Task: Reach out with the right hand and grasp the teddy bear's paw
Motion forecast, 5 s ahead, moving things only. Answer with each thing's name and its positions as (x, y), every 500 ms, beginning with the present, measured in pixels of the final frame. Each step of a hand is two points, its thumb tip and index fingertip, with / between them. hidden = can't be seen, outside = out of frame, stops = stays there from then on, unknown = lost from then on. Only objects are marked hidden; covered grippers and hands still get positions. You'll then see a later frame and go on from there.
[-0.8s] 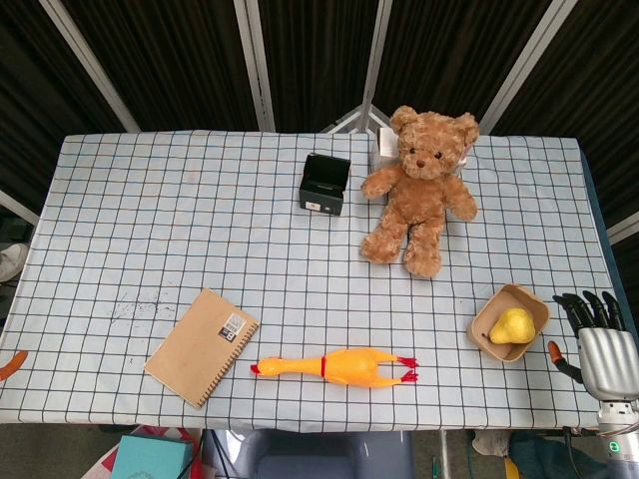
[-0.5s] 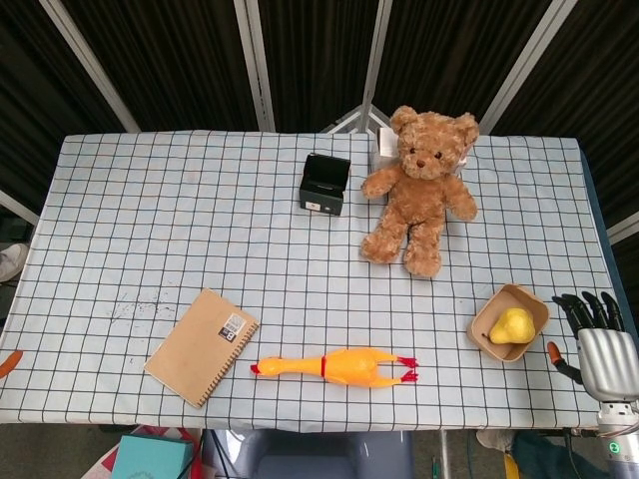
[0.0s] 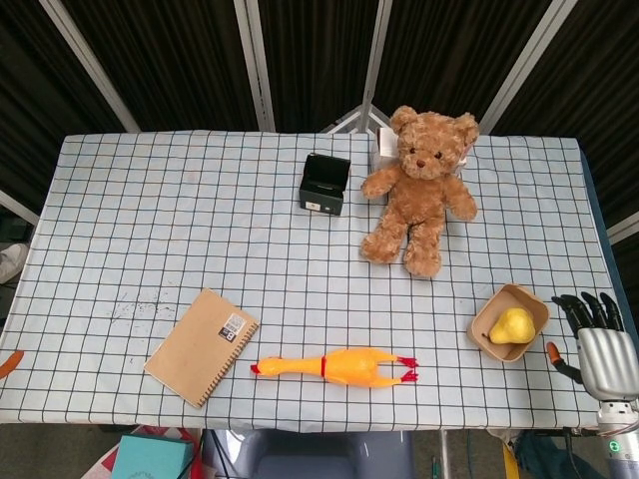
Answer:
right robot hand: (549, 343)/(553, 298) (518, 330)/(519, 286) (506, 257)/(519, 218) (471, 225)/(488, 190) (457, 222)/(474, 190) (448, 220)/(463, 192) (450, 215)/(461, 197) (456, 206)/(464, 192) (457, 204)/(465, 189) (457, 203)/(465, 187) (453, 199)/(460, 181)

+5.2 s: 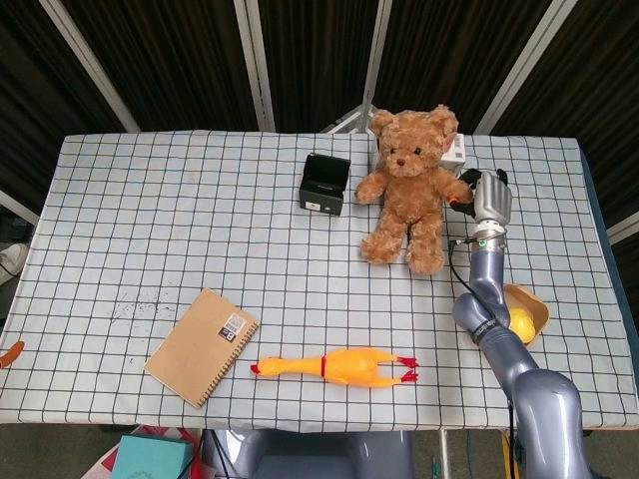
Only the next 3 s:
right robot hand: (452, 199)/(459, 180) (454, 199)/(461, 180) (450, 201)/(458, 182) (450, 203)/(460, 173) (460, 210)/(477, 169) (482, 236)/(499, 190) (518, 308)/(530, 256)

